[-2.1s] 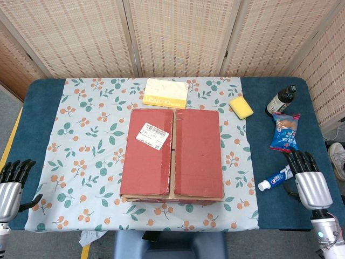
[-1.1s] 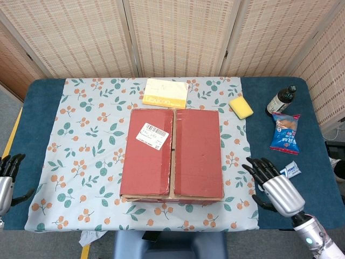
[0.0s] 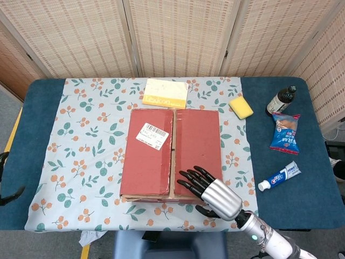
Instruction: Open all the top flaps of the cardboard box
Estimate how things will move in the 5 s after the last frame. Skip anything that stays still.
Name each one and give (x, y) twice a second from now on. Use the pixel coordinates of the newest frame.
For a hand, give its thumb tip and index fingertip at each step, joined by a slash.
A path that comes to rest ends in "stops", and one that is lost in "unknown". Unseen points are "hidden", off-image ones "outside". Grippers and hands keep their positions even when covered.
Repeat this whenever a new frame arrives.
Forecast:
red cardboard box: (172, 156) (172, 156) (172, 156) (175, 154) (185, 153) (181, 155) stops
left robot hand: (24, 187)/(9, 153) (25, 187)/(8, 153) (23, 188)/(5, 155) (20, 189)/(0, 156) (23, 191)/(6, 157) (47, 197)/(38, 161) (79, 194)/(79, 156) (113, 187)/(119, 149) (135, 185)/(145, 153) (142, 193)/(153, 155) (148, 193)/(158, 159)
right robot hand: (196, 207)/(177, 181) (187, 197)/(169, 173) (184, 193)/(165, 166) (197, 186)/(183, 160) (247, 183)/(247, 161) (285, 191)/(293, 168) (295, 188)/(307, 162) (299, 186)/(313, 159) (302, 182)/(319, 155) (308, 178)/(329, 151) (316, 175)/(340, 148)

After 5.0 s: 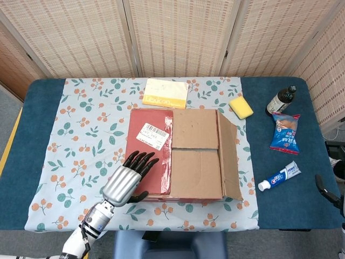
red cardboard box: (180, 156) (180, 156) (180, 156) (180, 156) (180, 156) (180, 154) (180, 152) (171, 150) (166, 151) (170, 154) (170, 154)
left robot hand: (148, 193)/(158, 159) (144, 195)/(155, 158) (145, 197)/(159, 161) (148, 195)/(161, 159) (149, 194)/(162, 159) (143, 191)/(155, 156) (128, 182)/(134, 149) (110, 174)/(109, 142) (86, 175)/(81, 142) (63, 183)/(54, 149) (44, 191)/(33, 156)
right robot hand: (316, 175)/(340, 148) (314, 174)/(337, 146) (316, 175)/(340, 147) (318, 174)/(342, 147) (321, 174)/(344, 146) (318, 175)/(342, 147) (315, 175)/(339, 146) (314, 175)/(337, 146) (308, 174)/(326, 145) (280, 166)/(287, 136) (236, 155)/(229, 125)

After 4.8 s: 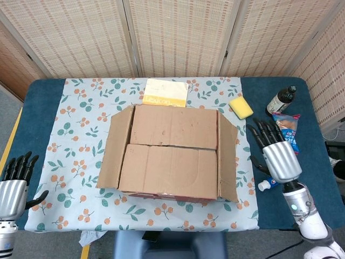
red cardboard box: (170, 154) (170, 154) (170, 154) (170, 154) (170, 151) (170, 142) (170, 150) (170, 154) stops
left robot hand: (47, 191)/(38, 156) (39, 192)/(25, 157) (36, 192)/(20, 158) (33, 192)/(15, 157) (30, 190)/(12, 155) (25, 185)/(4, 151) (24, 184)/(3, 150) stops
right robot hand: (251, 156)/(247, 125) (213, 152)/(202, 124) (206, 149)/(196, 119) (202, 138)/(194, 107) (205, 110)/(200, 76) (219, 81)/(220, 46) (211, 115)/(208, 80) (203, 139)/(198, 106) (196, 153)/(189, 122) (195, 158)/(186, 126) (195, 171)/(182, 133)

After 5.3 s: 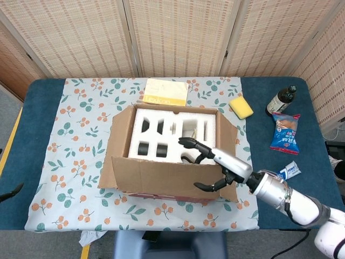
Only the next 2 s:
red cardboard box: (170, 154) (170, 156) (169, 160) (169, 162) (169, 164)
left robot hand: (23, 183)/(1, 149) (24, 185)/(3, 150) (26, 185)/(6, 151) (28, 186)/(10, 151) (31, 188)/(16, 153)
right robot hand: (194, 184)/(178, 141) (197, 215)/(179, 167) (210, 221)/(192, 172) (236, 201)/(225, 161) (280, 171)/(282, 140)

